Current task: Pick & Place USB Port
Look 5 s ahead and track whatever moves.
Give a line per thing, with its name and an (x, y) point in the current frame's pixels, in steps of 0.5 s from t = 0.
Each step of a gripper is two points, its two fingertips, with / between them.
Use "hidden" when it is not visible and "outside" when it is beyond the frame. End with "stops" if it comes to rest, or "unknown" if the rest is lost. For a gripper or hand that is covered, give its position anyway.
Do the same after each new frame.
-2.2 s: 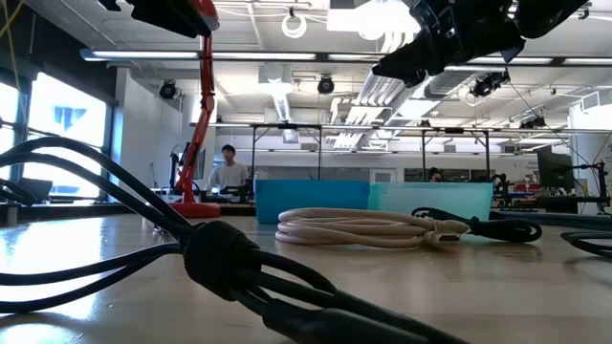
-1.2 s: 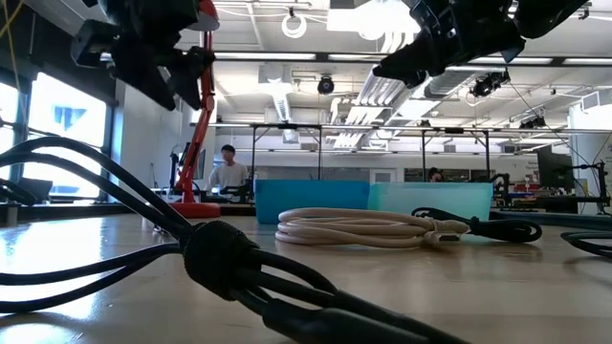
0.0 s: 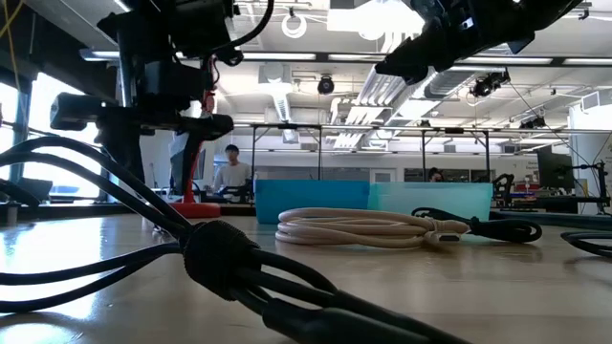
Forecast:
small black cable: (172, 229) (172, 229) (172, 229) (172, 229) (181, 222) (195, 209) (212, 193) (232, 156) (229, 88) (247, 2) hidden
robot's left gripper: (184, 194)/(147, 196) (189, 194)/(153, 197) (176, 223)/(138, 225) (178, 233)/(144, 237) (172, 234)/(163, 235) (173, 233)/(165, 235) (211, 184)/(205, 186) (220, 161)/(214, 163) (219, 91)/(215, 93) outside/(255, 1) outside
robot's right gripper: (386, 62)/(377, 69) (385, 64)/(376, 71) (387, 68)/(378, 74) (388, 70)/(379, 76) (389, 70)/(379, 76) (390, 72)/(381, 79) (391, 73)/(381, 80) (388, 80)/(380, 84) (387, 79)/(379, 83) (381, 27)/(370, 31) outside

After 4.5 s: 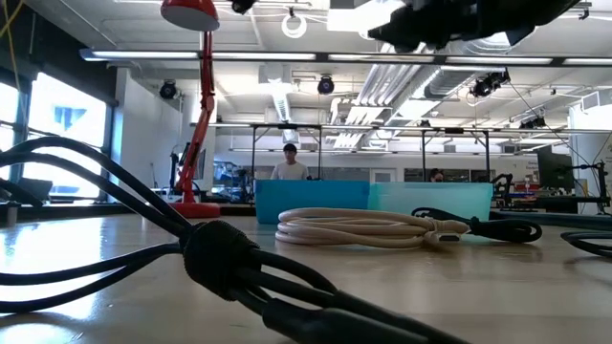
small black cable: (247, 2) hidden hidden hidden hidden hidden hidden hidden (384, 22) (398, 84) (408, 131)
robot's left gripper: outside/(255, 1) outside outside outside outside outside (385, 4)/(383, 6) (385, 10)/(384, 11) (382, 58)/(382, 65) (367, 90)/(366, 99) (354, 92)/(352, 100)
robot's right gripper: (381, 27)/(370, 31) outside outside outside outside outside outside outside (364, 12)/(362, 12) (390, 87)/(391, 85) (403, 131)/(404, 131)

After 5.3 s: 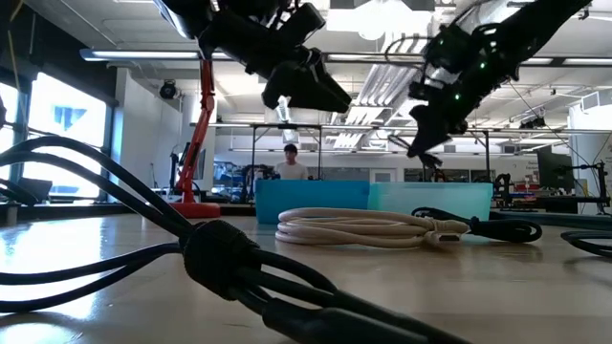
coiled white cable: hidden hidden hidden hidden hidden hidden hidden hidden hidden (187, 80) (262, 22)
robot's left gripper: (350, 101)/(347, 108) (337, 99)/(333, 105) (294, 110)/(285, 114) (200, 122)/(169, 113) (57, 106)/outside outside outside outside outside (189, 100)/(188, 103) outside
robot's right gripper: (409, 156)/(410, 156) (398, 176)/(404, 176) (382, 134)/(385, 138) (403, 31)/(389, 45) (406, 21)/(390, 34) (417, 16)/(396, 28) (438, 15)/(410, 29) (437, 17)/(410, 29) (436, 15)/(409, 28) outside/(399, 1) outside

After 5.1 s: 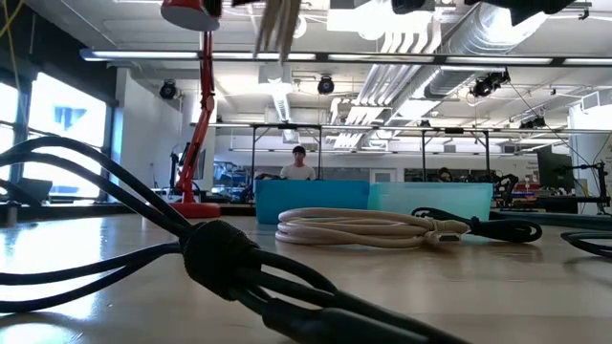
coiled white cable: (280, 8) (323, 17) (328, 17) (331, 29) (333, 43) (347, 43) (363, 40) (360, 34) (343, 40) (336, 58) (329, 77)
robot's left gripper: outside (324, 1)/(325, 3) outside (329, 2)/(330, 5) (325, 20)/(330, 32) (318, 45)/(323, 58) (318, 41)/(323, 55) (328, 14)/(332, 27) outside/(333, 8) (347, 22)/(349, 27) (337, 57)/(338, 60)
robot's right gripper: outside outside outside/(328, 4) outside (334, 19)/(333, 19) (367, 20)/(367, 20) (368, 16)/(368, 16) outside (358, 7)/(357, 7) (359, 4)/(358, 4) (368, 37)/(367, 39)

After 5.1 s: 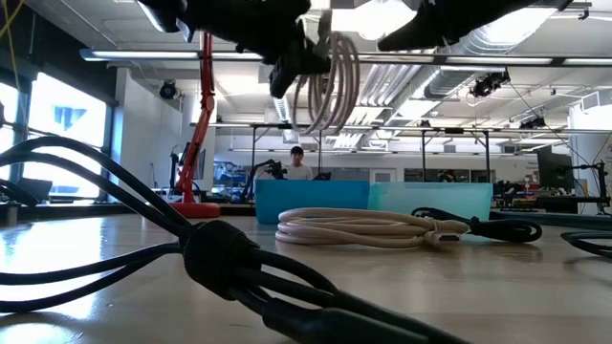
coiled white cable: (327, 80) (311, 109) (309, 145) hidden hidden hidden hidden hidden hidden hidden hidden
bundled black cable: (477, 226) (477, 226) (477, 226) (477, 226) (477, 226) (477, 226) (477, 225) (477, 224) (471, 212) (452, 149) (407, 53)
robot's left gripper: (331, 66)/(331, 70) (313, 107)/(313, 109) (312, 147)/(312, 149) (310, 172)/(309, 174) (310, 172)/(306, 179) (288, 105)/(281, 115) (236, 68)/(216, 63) (209, 60)/(183, 53) (199, 53)/(172, 50) (154, 48)/(123, 47) (158, 44)/(130, 45)
robot's right gripper: (379, 46)/(380, 47) (409, 55)/(410, 56) (418, 72)/(418, 73) (420, 76)/(421, 78) (425, 85)/(426, 86) (459, 104)/(452, 112) (503, 189)/(494, 197) (497, 250)/(491, 252) (485, 244)/(485, 244) (463, 160)/(462, 160) (398, 38)/(398, 38)

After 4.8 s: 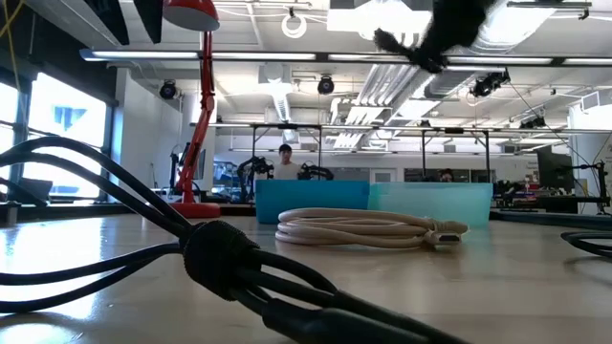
bundled black cable: (410, 51) (402, 55) (409, 120) hidden hidden hidden hidden hidden hidden hidden hidden
robot's left gripper: (158, 44)/(130, 45) (166, 42)/(146, 46) (179, 35)/(167, 42) (185, 33)/(172, 41) (189, 33)/(177, 39) (212, 24)/(194, 28) (250, 52)/(221, 54) (267, 137)/(234, 136) (284, 187)/(246, 190) (301, 221)/(261, 227) (292, 250)/(286, 250)
robot's right gripper: (415, 67)/(415, 67) (403, 65)/(404, 66) (412, 129)/(413, 129) (426, 165)/(427, 166) (423, 164)/(427, 166) (398, 123)/(401, 129) (418, 24)/(409, 37) (442, 8)/(427, 23) outside/(434, 15) outside/(439, 10) outside/(444, 4)

